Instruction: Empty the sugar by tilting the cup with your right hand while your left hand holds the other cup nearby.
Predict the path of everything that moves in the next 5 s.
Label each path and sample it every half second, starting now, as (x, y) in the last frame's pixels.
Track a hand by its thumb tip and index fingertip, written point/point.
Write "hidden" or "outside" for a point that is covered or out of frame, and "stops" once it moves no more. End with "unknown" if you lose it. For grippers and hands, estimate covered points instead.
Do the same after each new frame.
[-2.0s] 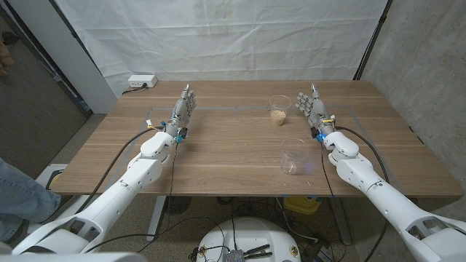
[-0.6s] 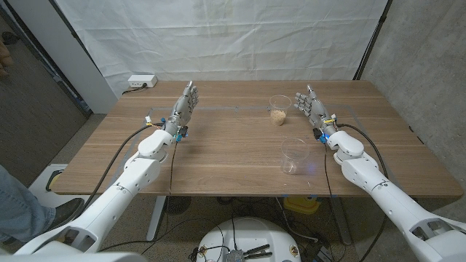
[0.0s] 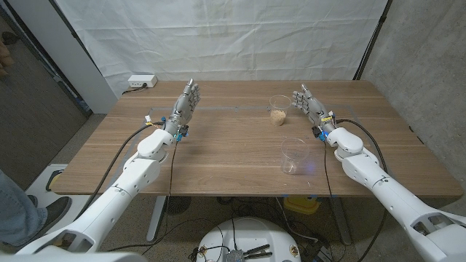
left robot hand: (192, 79)/(197, 84) (191, 77)/(195, 82) (192, 74)/(197, 80) (195, 73)/(199, 79) (197, 72)/(201, 78) (197, 71)/(202, 77) (199, 71)/(203, 77) (200, 72)/(205, 78) stops
right robot hand: (302, 84)/(294, 92) (298, 84)/(293, 90) (293, 88)/(293, 90) (288, 95)/(293, 90) (283, 102)/(293, 90) (280, 108)/(292, 92) (278, 113)/(289, 97) (277, 114)/(287, 98) (275, 114)/(284, 99) (273, 114)/(282, 101) (271, 114)/(279, 102)

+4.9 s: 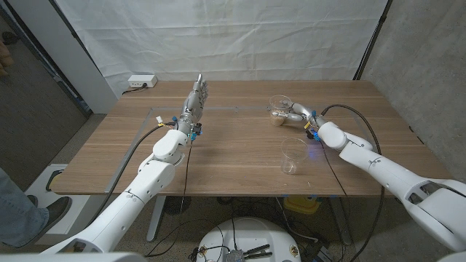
clear plastic cup: (279, 110) (278, 111) (277, 111) (281, 110) (284, 108) (290, 107) (294, 106) stops
light brown sugar: (277, 117) (277, 118) (276, 119) (279, 118) (282, 117) (288, 116) stops
left robot hand: (200, 74)/(205, 81) (200, 73)/(205, 81) (201, 73)/(205, 80) (206, 76)/(206, 80) (212, 78)/(208, 80) (218, 82)/(213, 81) (229, 91)/(221, 83) (239, 105)/(232, 93) (250, 120)/(243, 104) (261, 136)/(254, 115) (268, 146)/(262, 122)
right robot hand: (272, 114)/(280, 102) (271, 114)/(276, 104) (270, 115)/(274, 106) (273, 113)/(277, 105) (276, 110)/(281, 103) (282, 110)/(287, 102) stops

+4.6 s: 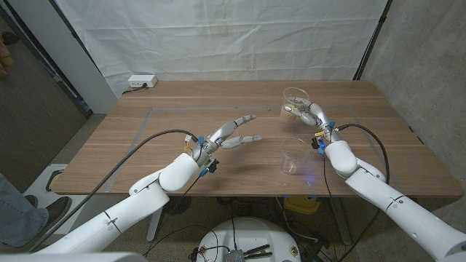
left robot hand: (262, 138)/(256, 116) (269, 148)/(263, 123) (277, 158)/(271, 129) (283, 163)/(276, 134) (288, 166)/(281, 136) (291, 167)/(284, 137) (292, 167)/(286, 137) (294, 166)/(288, 137) (297, 165)/(291, 137) (297, 162)/(295, 137) (298, 160)/(299, 137)

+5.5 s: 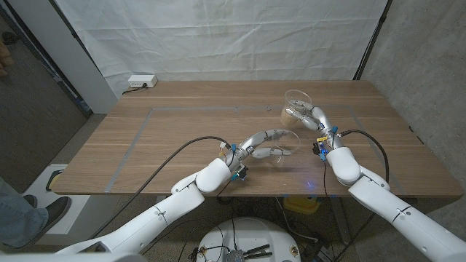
clear plastic cup: (295, 107) (293, 102) (293, 98) (294, 95) (292, 92) (287, 92) (282, 94) (277, 95) (274, 96) (270, 97) (268, 97)
clear plastic cup: (284, 148) (270, 143) (261, 137) (257, 132) (255, 129) (253, 129) stops
light brown sugar: (289, 117) (288, 112) (289, 108) (291, 105) (291, 101) (289, 99) (286, 100) (283, 100) (281, 101) stops
left robot hand: (291, 153)/(291, 132) (277, 145)/(272, 127) (268, 140)/(262, 122) (265, 134)/(259, 117) (262, 131)/(257, 115) (260, 129)/(255, 113) stops
right robot hand: (286, 110)/(290, 102) (284, 106)/(288, 96) (285, 103)/(288, 93) (284, 101)/(289, 90) (282, 100)/(288, 86) (278, 103)/(285, 86) (274, 104)/(282, 87) (269, 106)/(278, 87) (267, 107)/(275, 87) (265, 108)/(272, 87) (264, 109)/(269, 87)

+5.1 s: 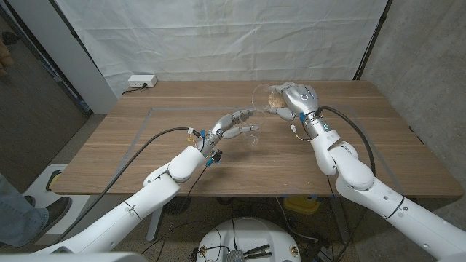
light brown sugar: (277, 100) (276, 100) (275, 100) (274, 100) (273, 100) (272, 100) (271, 100) (267, 101) (264, 102) stops
right robot hand: (264, 109)/(269, 87) (264, 109)/(268, 87) (263, 108)/(267, 86) (263, 108)/(266, 85) (263, 107)/(265, 85) (262, 107)/(264, 85) (262, 107)/(263, 84) (264, 107)/(261, 84) (264, 106)/(261, 84) (264, 105)/(259, 83) (264, 105)/(257, 81)

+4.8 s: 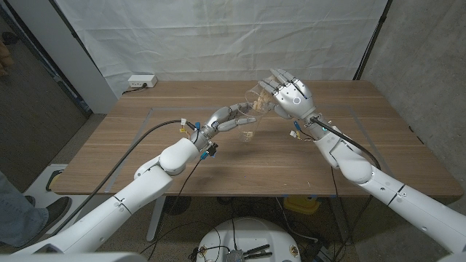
clear plastic cup: (262, 95) (262, 95) (261, 95) (261, 95) (262, 94) (263, 92) (263, 91) (264, 90) (269, 88) (274, 90) (277, 95)
clear plastic cup: (250, 121) (250, 121) (250, 121) (250, 121) (250, 120) (250, 121) (247, 120) (244, 119) (239, 117) (236, 116) (234, 115)
light brown sugar: (261, 102) (261, 103) (256, 109) (248, 130) (248, 129) (247, 129) (245, 129) (242, 127) (238, 126) (235, 124) (233, 124)
left robot hand: (256, 119)/(252, 105) (256, 119)/(253, 105) (256, 119)/(253, 105) (256, 119)/(252, 104) (256, 119)/(252, 104) (256, 119)/(252, 104) (254, 119)/(250, 104) (250, 119)/(247, 103) (245, 117)/(241, 102) (243, 116)/(237, 101) (241, 116)/(234, 101)
right robot hand: (264, 105)/(258, 82) (264, 104)/(257, 81) (264, 103)/(256, 82) (264, 103)/(256, 82) (264, 101)/(258, 79) (262, 99)/(261, 77) (261, 98)/(264, 76) (261, 97)/(269, 77) (263, 98)/(270, 80) (268, 101)/(274, 86) (269, 103)/(277, 91)

